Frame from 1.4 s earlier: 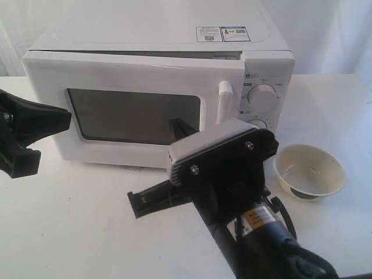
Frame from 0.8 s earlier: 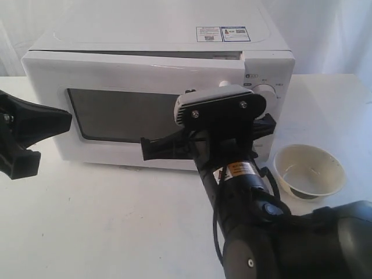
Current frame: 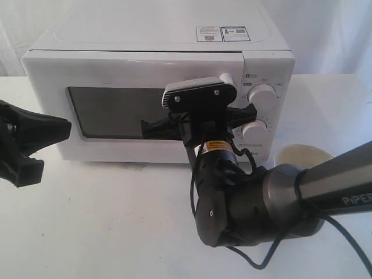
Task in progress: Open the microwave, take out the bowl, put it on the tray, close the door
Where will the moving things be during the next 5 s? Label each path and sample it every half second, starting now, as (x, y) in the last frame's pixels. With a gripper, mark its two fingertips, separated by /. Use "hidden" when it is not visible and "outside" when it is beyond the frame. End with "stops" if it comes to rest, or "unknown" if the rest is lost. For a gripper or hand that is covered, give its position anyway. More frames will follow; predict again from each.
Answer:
robot's left gripper: (9, 127)/(12, 128) (8, 126)/(11, 127) (8, 126)/(10, 127) (8, 126)/(10, 127) (5, 124)/(8, 125) outside stops
robot's right gripper: (190, 90)/(190, 90) (194, 86)/(194, 86) (202, 97)/(202, 97) (230, 112)/(230, 112) stops

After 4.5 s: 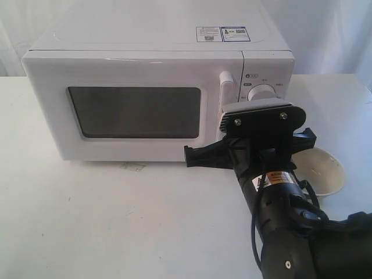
robot's right gripper: (231, 112)/(231, 112) (231, 112)/(231, 112) (262, 117)/(263, 117) (363, 112)/(363, 112) outside outside outside outside stops

